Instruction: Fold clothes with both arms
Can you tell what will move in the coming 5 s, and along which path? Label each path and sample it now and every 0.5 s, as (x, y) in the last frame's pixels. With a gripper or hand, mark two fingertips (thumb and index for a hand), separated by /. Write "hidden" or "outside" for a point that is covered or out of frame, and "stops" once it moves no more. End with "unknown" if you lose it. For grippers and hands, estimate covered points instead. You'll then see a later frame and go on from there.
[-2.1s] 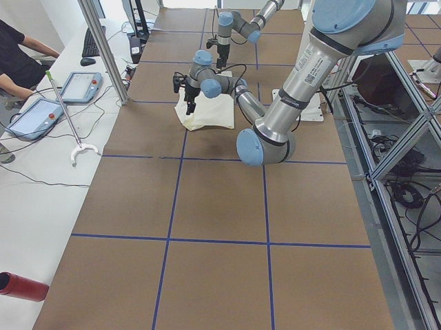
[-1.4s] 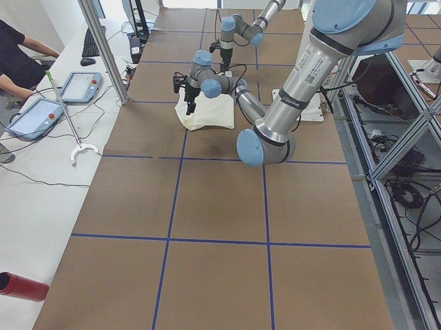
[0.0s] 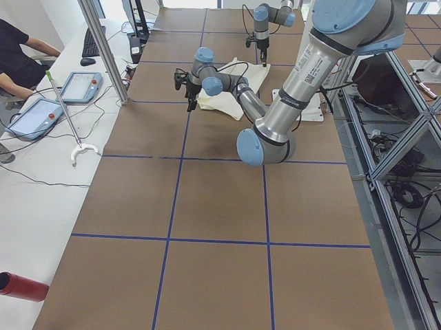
cream cloth garment: (233, 87) (234, 87) (235, 87) (236, 87) (236, 87) (236, 87) (233, 90) (229, 95) (225, 100) (217, 101) (209, 102)
robot's left gripper: (189, 111)/(187, 98) (197, 110)/(196, 97) (227, 114)/(223, 102) (244, 118)/(238, 109) (244, 119)/(240, 112) (242, 119)/(238, 113) (239, 117)/(239, 116) (224, 118)/(224, 118) (194, 120)/(194, 119) (175, 115)/(175, 114) (166, 112)/(166, 112)
robot's right gripper: (265, 67)/(265, 67) (269, 70)/(270, 66) (247, 65)/(252, 61) (237, 60)/(242, 57) stops

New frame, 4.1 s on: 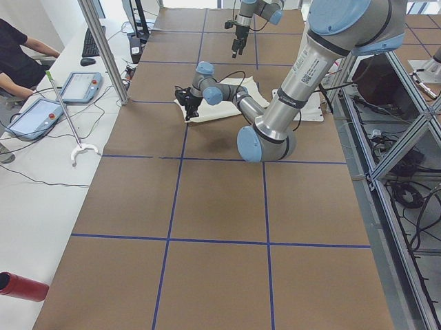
cream cloth garment: (224, 100) (215, 101) (209, 102) stops
hand on the left: (34, 91)/(36, 95) (34, 91)/(36, 95) (34, 92)/(36, 95) (33, 92)/(35, 95) (33, 92)/(35, 96) (31, 93)/(33, 97) (29, 94)/(29, 99) (26, 96)/(26, 101) (28, 95)/(28, 99) stops
robot's left gripper: (189, 120)/(189, 120) (173, 113)/(173, 112) (166, 113)/(166, 113) (164, 115)/(163, 110) (172, 113)/(171, 101) (189, 108)/(190, 94) (195, 109)/(196, 95) stops
robot's right gripper: (234, 59)/(240, 55) (234, 59)/(239, 56) (234, 60)/(239, 57) (234, 62)/(239, 58) (232, 69)/(237, 62) (239, 82)/(241, 73) (246, 88)/(246, 78) (247, 90)/(245, 80) stops

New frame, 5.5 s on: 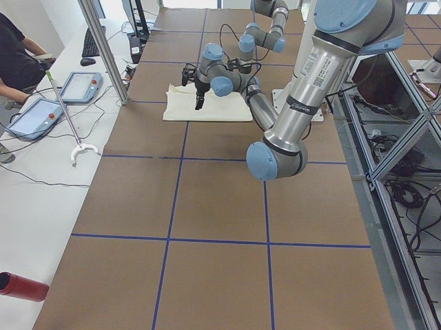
robot's left gripper: (197, 109)/(198, 96) (198, 109)/(199, 95) (198, 109)/(199, 95) (204, 109)/(204, 95) (231, 112)/(226, 99) (245, 120)/(239, 109) (249, 122)/(243, 112) (250, 122)/(245, 114) (249, 119)/(249, 118) (253, 111)/(253, 111) (254, 108)/(253, 108)
robot's right gripper: (245, 89)/(243, 79) (243, 83)/(242, 73) (239, 80)/(237, 70) (230, 78)/(229, 68) (228, 67)/(228, 59) (228, 65)/(229, 59) (228, 65)/(229, 59) (228, 66)/(229, 59) (228, 66)/(229, 59) (230, 68)/(233, 61) (240, 78)/(246, 72)

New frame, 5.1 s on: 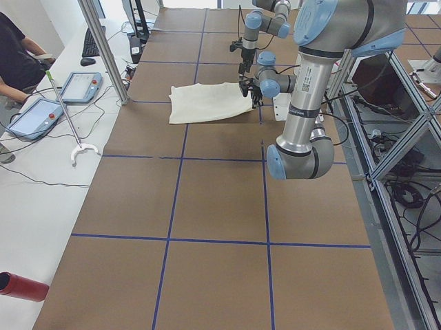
cream cloth garment: (210, 103) (210, 103) (210, 103) (210, 103) (210, 103) (210, 103) (211, 103) (211, 103) (216, 102) (223, 101) (217, 102)
robot's left gripper: (254, 108)/(253, 108) (253, 108)/(253, 108) (253, 109)/(253, 108) (253, 109)/(253, 109) (253, 109)/(253, 108) (253, 108)/(253, 108) (253, 109)/(253, 108) (253, 107)/(253, 107) (256, 102)/(256, 102) (265, 96)/(265, 96) (255, 93)/(255, 92)
robot's right gripper: (242, 80)/(248, 73) (247, 88)/(254, 81) (247, 90)/(253, 83) (246, 92)/(253, 85) (246, 93)/(252, 85) (246, 93)/(252, 86) (248, 91)/(249, 90) (246, 89)/(246, 89) (252, 84)/(252, 84) (259, 80)/(259, 80) (246, 77)/(246, 76)

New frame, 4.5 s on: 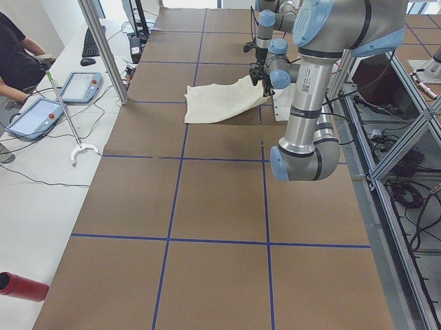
cream cloth garment: (223, 101) (217, 102) (211, 103) (205, 104) (202, 104) stops
robot's left gripper: (265, 96)/(265, 96) (254, 93)/(254, 92) (223, 96)/(223, 96) (204, 100)/(204, 99) (199, 101)/(198, 100) (190, 106)/(190, 105) (181, 113)/(179, 105) (188, 113)/(186, 98) (200, 110)/(199, 94) (200, 114)/(199, 98) (204, 111)/(203, 95)
robot's right gripper: (259, 80)/(259, 80) (245, 76)/(245, 76) (219, 77)/(219, 77) (203, 79)/(203, 78) (191, 81)/(192, 81) (184, 83)/(189, 81) (177, 77)/(187, 72) (175, 64)/(184, 59) (177, 51)/(184, 44) (177, 46)/(183, 39) (177, 45)/(184, 38)

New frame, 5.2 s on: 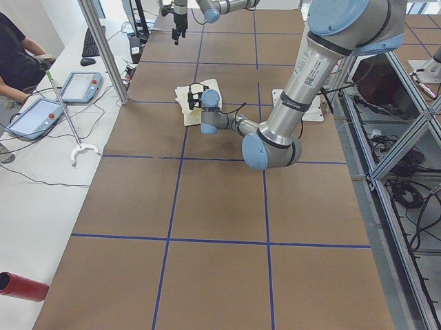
hand on the left: (29, 96)/(29, 100) (29, 96)/(29, 100) (29, 96)/(29, 100) (29, 96)/(29, 100) (29, 96)/(29, 100) (29, 96)/(29, 100) (29, 96)/(29, 100) (29, 96)/(29, 100) (33, 86)/(34, 90) (38, 76)/(40, 80) (41, 69)/(43, 74)
robot's left gripper: (207, 109)/(206, 93) (214, 106)/(213, 91) (226, 102)/(223, 86) (234, 99)/(232, 84) (217, 103)/(218, 87) (177, 115)/(184, 101) (140, 164)/(157, 152) (147, 209)/(168, 194) (170, 233)/(187, 215) (186, 244)/(198, 222) (185, 240)/(195, 217)
robot's right gripper: (177, 45)/(184, 38) (177, 45)/(184, 38) (178, 45)/(185, 38) (178, 43)/(185, 36) (180, 37)/(185, 30) (187, 23)/(190, 16) (201, 7)/(200, 0) (213, 0)/outside (218, 1)/outside (219, 2)/outside (218, 2)/outside

